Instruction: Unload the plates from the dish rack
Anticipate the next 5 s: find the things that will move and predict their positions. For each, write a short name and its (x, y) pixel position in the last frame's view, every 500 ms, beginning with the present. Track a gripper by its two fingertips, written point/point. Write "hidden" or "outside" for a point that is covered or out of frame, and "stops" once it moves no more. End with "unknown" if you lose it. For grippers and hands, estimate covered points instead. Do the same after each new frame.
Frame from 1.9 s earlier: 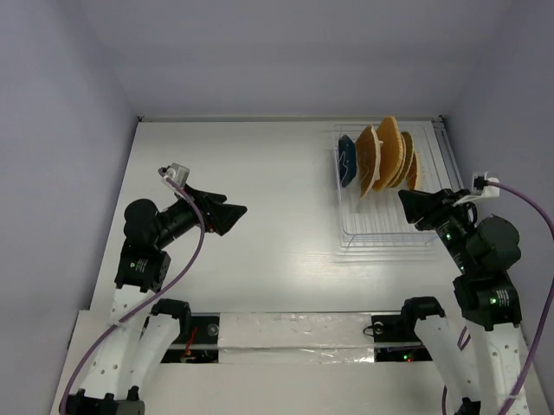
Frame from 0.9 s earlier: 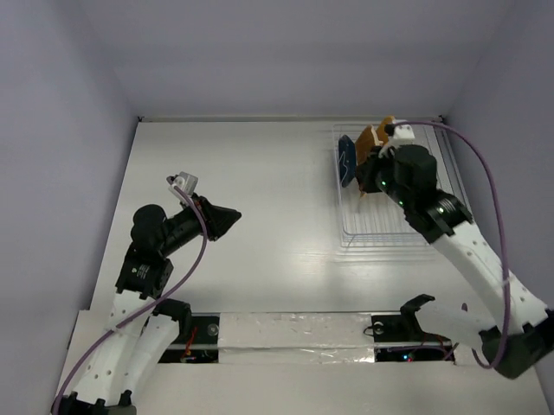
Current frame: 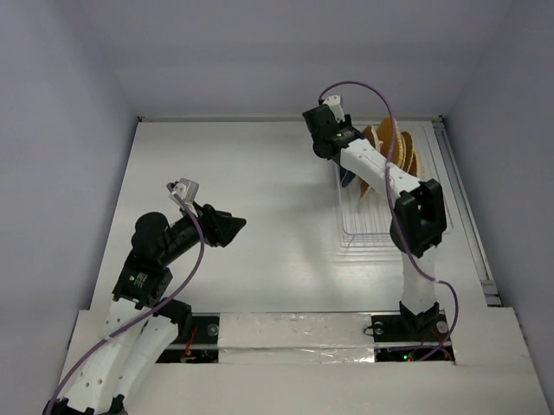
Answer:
dark blue leaf-shaped plate: (347, 161) (347, 161) (347, 161) (348, 159) hidden hidden hidden (218, 201) (207, 201) (208, 205) (210, 206)
left gripper: (246, 221)/(231, 214) (246, 221)/(231, 214) (245, 221)/(230, 214) (245, 221)/(230, 214) (245, 221)/(230, 214) (242, 219)/(227, 212) (232, 213)/(216, 208) (225, 210)/(209, 206) stops
right gripper: (338, 145)/(353, 141) (339, 146)/(352, 141) (341, 146)/(349, 142) (345, 144)/(351, 141) (348, 135)/(354, 132) (340, 130)/(347, 128) (286, 161)/(290, 163) (235, 186)/(238, 190) (223, 189)/(229, 195) (218, 191)/(231, 201) (252, 167)/(261, 178)

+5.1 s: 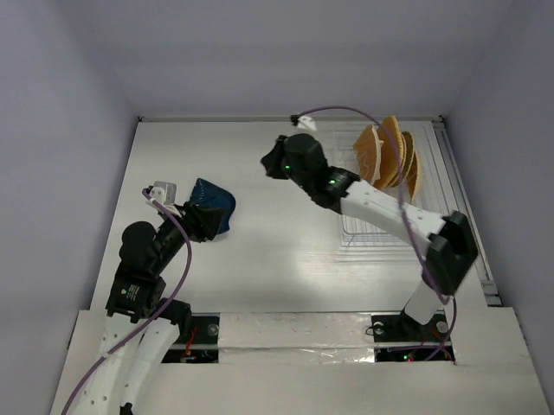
fan-shaped wicker plate: (368, 159) (368, 159) (368, 159) (368, 159) (370, 157) (378, 144) (299, 159) (275, 178) (272, 195) (273, 198) (275, 198)
right gripper: (261, 161)/(268, 172) (358, 163)/(372, 163) (361, 154)/(379, 153) (363, 150)/(377, 148) (370, 144)/(375, 143) (378, 131)/(383, 131) (320, 156)/(323, 160) (295, 180)/(298, 184) (290, 198)/(294, 202) (285, 202)/(294, 208) (298, 195)/(314, 203)

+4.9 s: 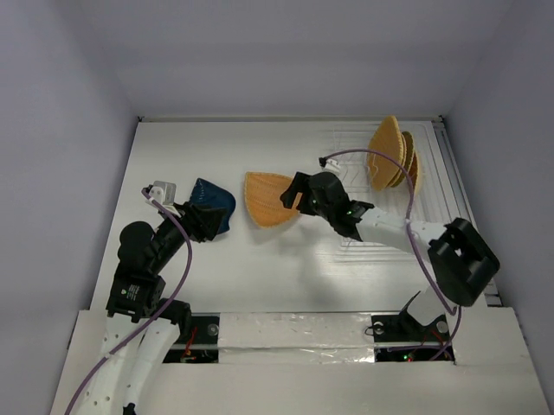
square wicker plate: (386, 153) (386, 153) (386, 153) (387, 154) (386, 154) (388, 144) (345, 150) (271, 173) (270, 181) (272, 193) (274, 196)
right gripper: (281, 200)/(298, 208) (364, 177)/(376, 184) (382, 164)/(396, 167) (386, 160)/(397, 161) (387, 159)/(393, 160) (394, 158)/(398, 160) (362, 162)/(365, 166) (295, 169)/(298, 173) (292, 177)/(295, 181) (291, 188)/(298, 194) (288, 191)/(306, 204)

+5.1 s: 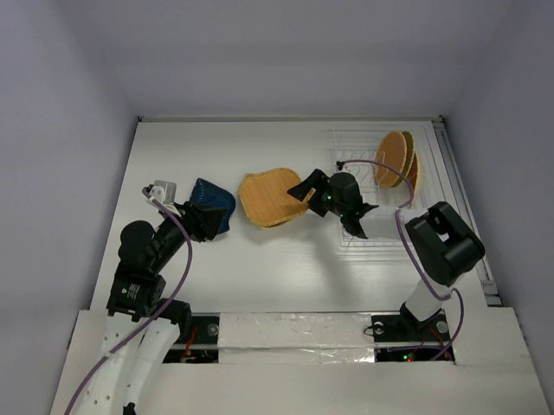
round orange wicker plate: (390, 160) (393, 160) (393, 160) (393, 160) hidden (393, 160) (393, 160) (393, 160) (397, 162) (377, 148) (311, 151)
round green-rimmed woven plate: (399, 159) (403, 159) (403, 159) (403, 159) (403, 159) (403, 159) (403, 159) (403, 159) (404, 165) (395, 186) (395, 187)
small pale-edged wicker plate: (414, 176) (417, 177) (417, 177) (417, 177) (417, 177) (417, 177) (417, 177) (417, 177) (417, 185) (407, 201) (405, 204)
white wire dish rack: (390, 183) (394, 184) (394, 184) (394, 184) (394, 184) (394, 184) (394, 184) (394, 184) (392, 190) (380, 209) (379, 209)
right gripper: (287, 191)/(307, 206) (290, 193)/(308, 205) (284, 201)/(298, 206) (282, 196)/(295, 200) (354, 156)/(367, 162) (378, 157)/(393, 160) (388, 157)/(403, 158) (393, 156)/(399, 156) (396, 157)/(401, 157) (384, 157)/(388, 159) (330, 154)/(334, 158)

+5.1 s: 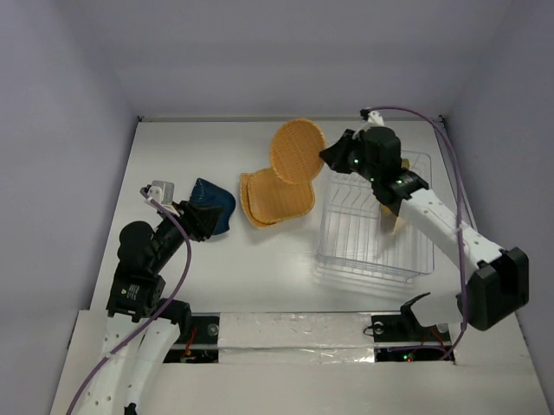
round orange wicker plate: (298, 151) (271, 181) (270, 188) (268, 194) stops
round green-rimmed woven plate: (395, 188) (395, 188) (395, 188) (395, 188) (395, 182) (395, 169) hidden (394, 119) (268, 179) (268, 187) (273, 191)
small pale-edged wicker plate: (405, 204) (405, 204) (405, 204) (405, 204) (405, 199) (404, 188) (408, 180) stops
white wire dish rack: (379, 209) (379, 209) (379, 209) (379, 209) (379, 204) (379, 192) (381, 188) stops
right gripper: (319, 154)/(323, 157) (307, 176)/(312, 180) (346, 171)/(358, 178) (385, 167)/(403, 176) (385, 174)/(399, 177) (389, 167)/(396, 168) (381, 159)/(386, 160) (394, 144)/(399, 145) (286, 165)/(289, 169) (285, 174)/(290, 178) (289, 180)/(302, 186)

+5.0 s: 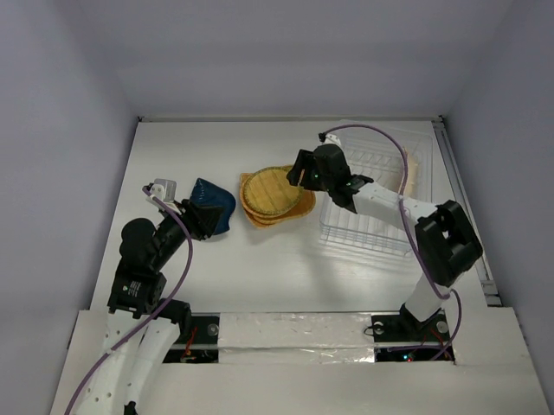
small pale-edged wicker plate: (408, 180) (408, 180) (408, 178) (411, 167) (410, 162) (410, 162) hidden (410, 162) (411, 160) stops
white wire dish rack: (381, 188) (381, 188) (381, 188) (386, 180) stops
left gripper: (223, 208)/(209, 205) (223, 208)/(209, 205) (223, 208)/(209, 205) (223, 208)/(209, 205) (223, 208)/(209, 205) (224, 210)/(209, 206) (225, 216)/(213, 211) (228, 223)/(216, 216) stops
right gripper: (288, 180)/(302, 186) (343, 172)/(350, 177) (328, 183)/(339, 187) (332, 186)/(339, 188) (336, 183)/(342, 185) (343, 176)/(355, 178) (390, 170)/(403, 175) (389, 177)/(409, 180) (392, 178)/(412, 178) (394, 176)/(413, 172) (394, 176)/(411, 170)

